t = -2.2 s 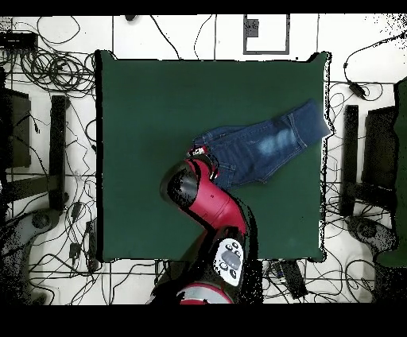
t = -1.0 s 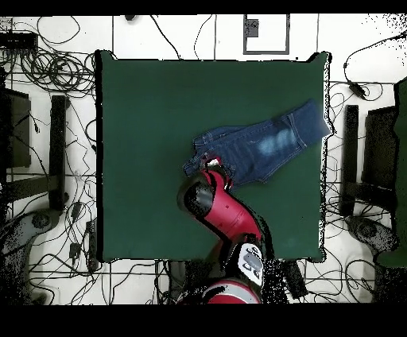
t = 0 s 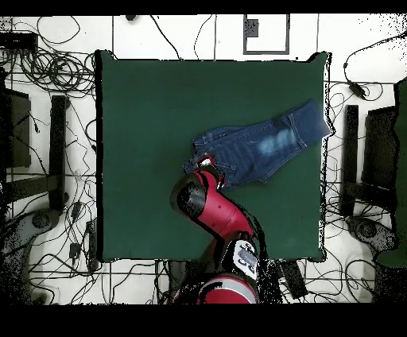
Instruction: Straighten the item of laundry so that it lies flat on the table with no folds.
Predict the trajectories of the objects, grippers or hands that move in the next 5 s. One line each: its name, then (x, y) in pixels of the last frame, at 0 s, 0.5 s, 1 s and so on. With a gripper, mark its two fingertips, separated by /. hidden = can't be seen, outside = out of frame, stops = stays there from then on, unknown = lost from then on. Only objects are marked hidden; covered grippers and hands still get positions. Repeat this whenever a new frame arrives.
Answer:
blue denim jeans: (256, 149) (256, 149) (256, 149) (256, 149) (256, 149) (256, 149) (256, 149) (251, 152) (242, 159) (240, 163) (238, 167)
gripper: (218, 157)/(224, 168) (218, 158)/(224, 169) (219, 159)/(225, 169) (222, 163)/(222, 164) (222, 163)/(222, 163) (222, 163)/(222, 163) (222, 163)/(222, 163) (217, 166)/(217, 166) (209, 181)/(209, 181) (218, 180)/(218, 180) (221, 180)/(222, 180)

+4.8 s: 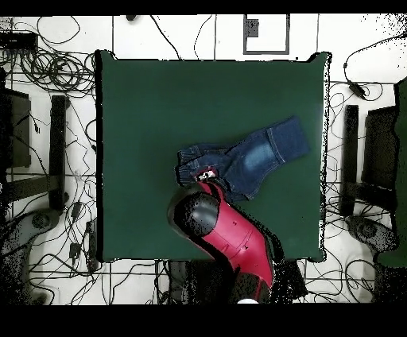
blue denim jeans: (241, 163) (231, 174) (211, 190) (208, 194) (214, 193) (218, 193) (216, 201) (212, 212) (219, 210) (238, 214) (279, 225)
gripper: (221, 179)/(221, 180) (214, 191)/(214, 192) (205, 205)/(205, 205) (210, 205)/(211, 205) (220, 200)/(220, 201) (225, 202)/(225, 202) (222, 221)/(222, 221) (223, 228)/(223, 228) (234, 221)/(234, 221) (272, 228)/(272, 228) (332, 246)/(332, 246)

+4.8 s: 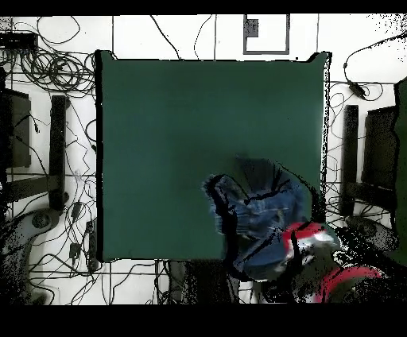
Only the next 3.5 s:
blue denim jeans: (261, 220) (297, 230) (321, 227) (332, 223) (347, 214) (360, 205) (369, 198) (373, 195)
gripper: (308, 240)/(308, 240) (344, 246)/(344, 246) (362, 239)/(362, 240) (374, 235)/(374, 235) (401, 225)/(401, 225) outside outside outside

